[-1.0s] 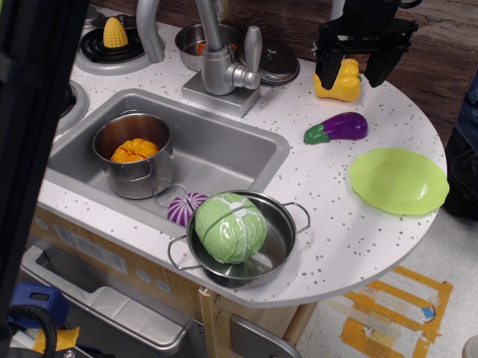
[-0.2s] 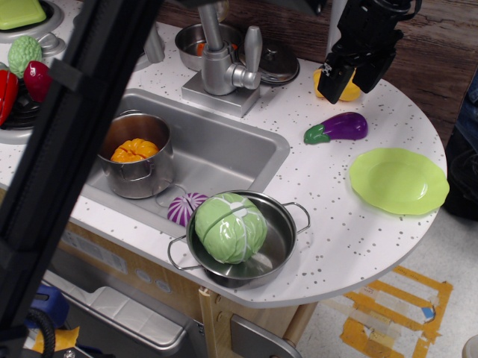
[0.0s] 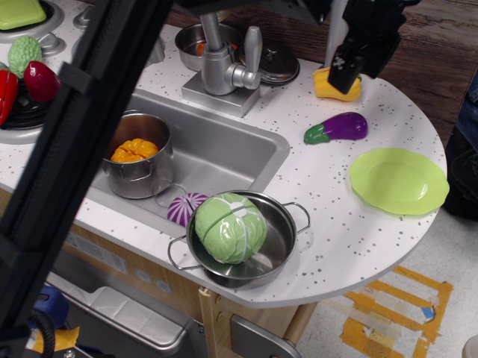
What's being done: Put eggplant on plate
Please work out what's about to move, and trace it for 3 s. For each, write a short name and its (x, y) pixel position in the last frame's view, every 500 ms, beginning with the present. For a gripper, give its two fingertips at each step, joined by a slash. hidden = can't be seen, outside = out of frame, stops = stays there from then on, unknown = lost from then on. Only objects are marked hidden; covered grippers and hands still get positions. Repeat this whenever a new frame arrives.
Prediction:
purple toy eggplant: (338, 128) (338, 128) (338, 128) (333, 133) (333, 122) (344, 100) (417, 109)
black robot gripper: (343, 93)/(370, 78) (353, 109)/(360, 81) (346, 133)/(351, 104) (341, 143)/(345, 124) (347, 138)/(349, 117) (363, 116)/(359, 96) (437, 128)/(427, 107)

